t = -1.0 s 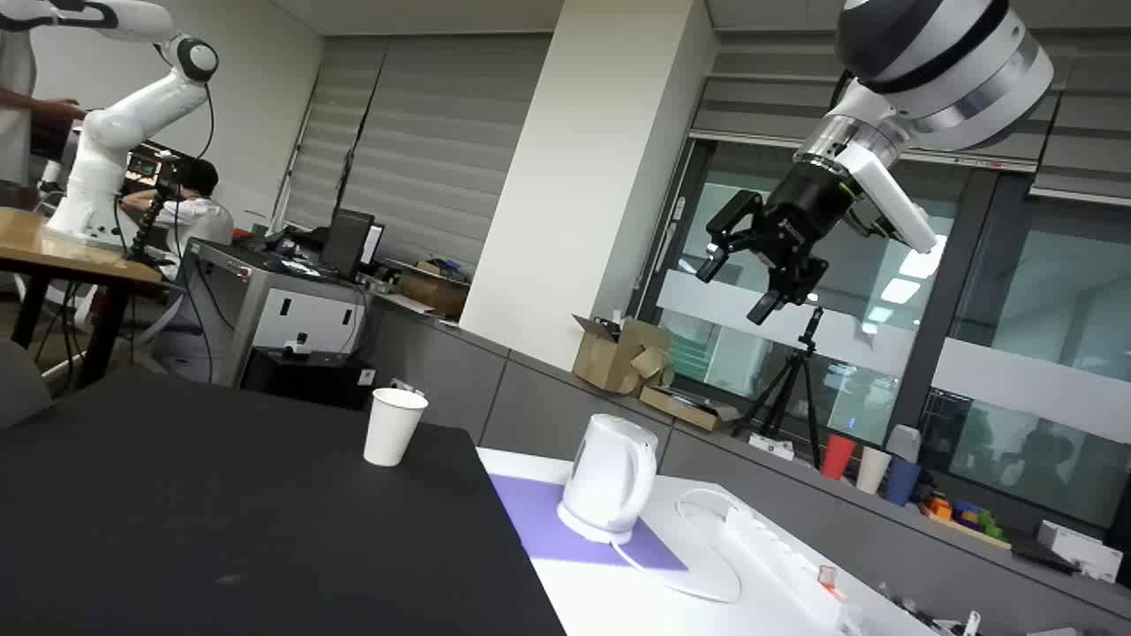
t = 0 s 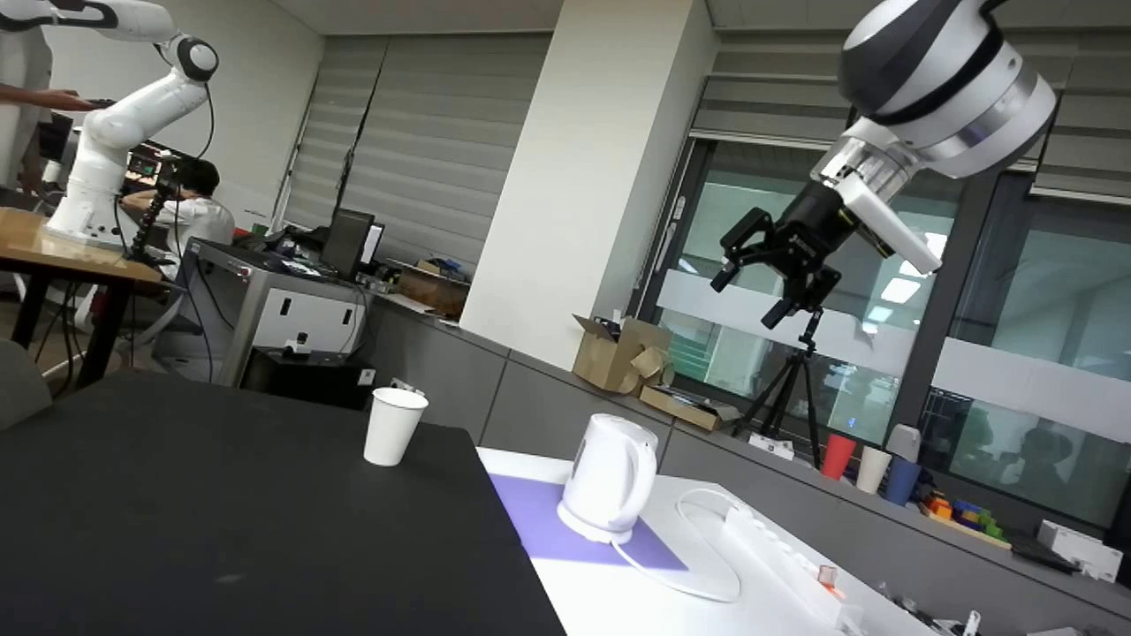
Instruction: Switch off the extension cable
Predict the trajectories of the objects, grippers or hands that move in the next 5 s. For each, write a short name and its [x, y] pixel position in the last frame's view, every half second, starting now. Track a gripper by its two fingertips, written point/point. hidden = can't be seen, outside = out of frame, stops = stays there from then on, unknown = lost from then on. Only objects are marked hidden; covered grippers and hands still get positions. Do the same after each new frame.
gripper: [765, 324]/[718, 292] [828, 389]/[784, 369] [847, 464]/[828, 456] [844, 472]/[832, 467] [840, 482]/[839, 482] [841, 542]/[841, 541] [854, 595]/[854, 595] [845, 590]/[845, 590] [838, 589]/[838, 589] [832, 587]/[832, 587] [823, 586]/[823, 586]

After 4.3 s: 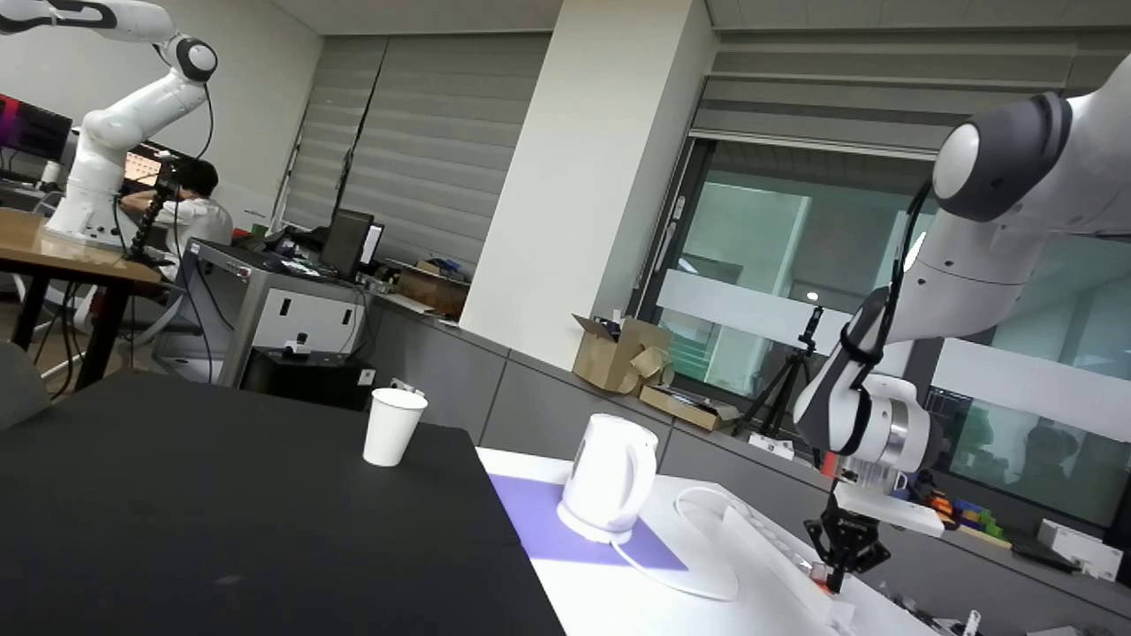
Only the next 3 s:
gripper: [835, 588]/[834, 588] [827, 585]/[827, 585] [821, 584]/[820, 584] [802, 575]/[802, 575] [785, 541]/[785, 541] [798, 469]/[798, 469] [832, 461]/[805, 462]

